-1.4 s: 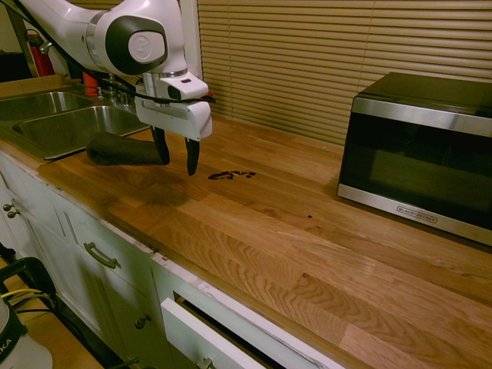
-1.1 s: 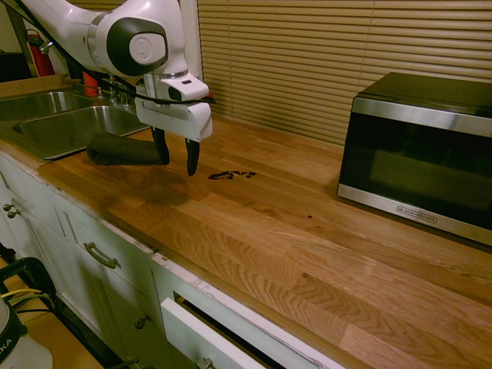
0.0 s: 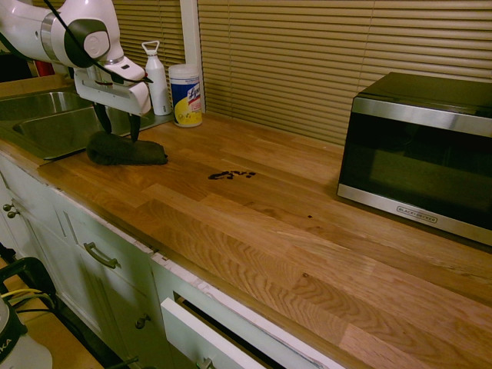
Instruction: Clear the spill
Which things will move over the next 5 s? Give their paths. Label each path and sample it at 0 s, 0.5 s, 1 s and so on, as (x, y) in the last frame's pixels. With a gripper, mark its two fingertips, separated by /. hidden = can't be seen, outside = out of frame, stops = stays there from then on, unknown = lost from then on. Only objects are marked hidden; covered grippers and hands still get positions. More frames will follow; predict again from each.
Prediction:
dark green towel: (125, 151) (126, 151) (128, 151) (129, 151) (132, 150) (151, 150) (187, 157) (213, 164) (239, 170) (239, 170) (200, 162)
robot gripper: (109, 135)/(134, 142) (112, 139)/(134, 146) (116, 144)/(134, 150) (119, 148)/(135, 152) (125, 148)/(136, 152) (145, 149)/(154, 153) (180, 155)/(190, 158) (207, 161)/(216, 164) (233, 168)/(242, 171) (233, 168)/(242, 171) (194, 158)/(202, 160)

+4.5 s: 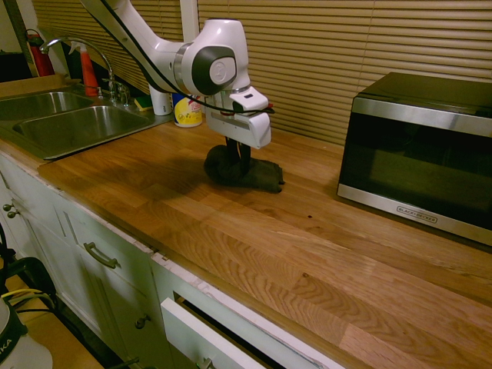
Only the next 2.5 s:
dark green towel: (241, 171) (202, 163) (173, 156) (149, 149) stops
robot gripper: (235, 168)/(244, 171) (196, 158)/(205, 161) (167, 150)/(175, 152) (142, 141)/(151, 143) (138, 135)/(150, 138) (135, 130)/(149, 134)

